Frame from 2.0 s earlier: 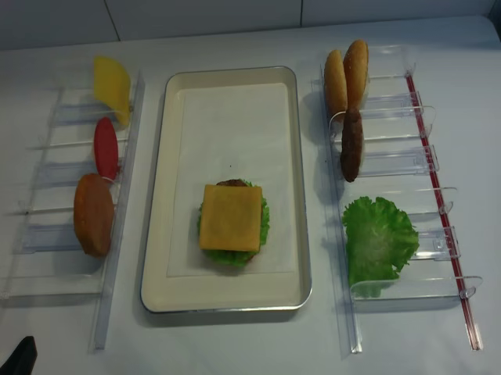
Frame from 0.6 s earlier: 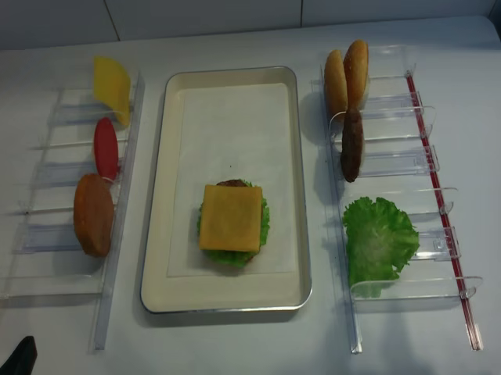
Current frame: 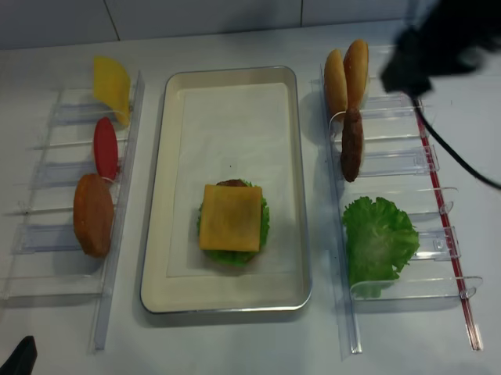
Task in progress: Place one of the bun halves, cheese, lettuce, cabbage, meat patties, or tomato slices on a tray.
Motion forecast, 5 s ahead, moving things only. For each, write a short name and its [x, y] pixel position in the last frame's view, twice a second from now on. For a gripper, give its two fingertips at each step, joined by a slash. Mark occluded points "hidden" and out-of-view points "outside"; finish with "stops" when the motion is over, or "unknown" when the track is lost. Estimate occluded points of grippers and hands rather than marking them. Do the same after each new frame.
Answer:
sesame bun top: [336, 85] [336, 85] [336, 85] [335, 84] [335, 84] [339, 31] [344, 42] [320, 101] [268, 139] [237, 165] [221, 190]
right gripper: [385, 84]/[413, 94] [314, 49]/[341, 54] [316, 80]/[345, 77] [320, 80]/[344, 76] [324, 79]/[343, 75] [328, 15]/[349, 13] [330, 23]/[349, 21] [313, 81]/[328, 84] [267, 117]/[281, 123] [239, 141]/[252, 148] [225, 164]/[237, 172]

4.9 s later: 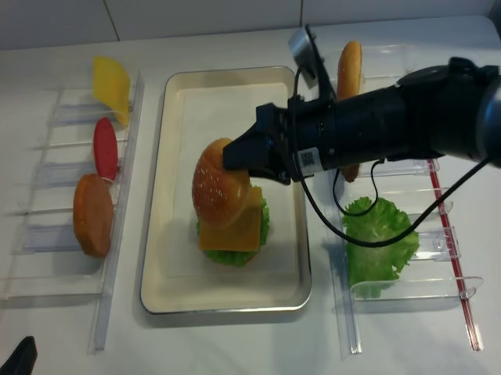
sesame bun top: [221, 184] [223, 197] [225, 199] [227, 203] [233, 205] stops
right gripper: [224, 158]/[236, 166] [226, 172]/[239, 180] [227, 173]/[240, 182] [226, 174]/[244, 186] [227, 171]/[255, 189] [239, 163]/[271, 178] [266, 139]/[299, 168] [335, 130]/[354, 171] [398, 125]/[414, 169] outside outside

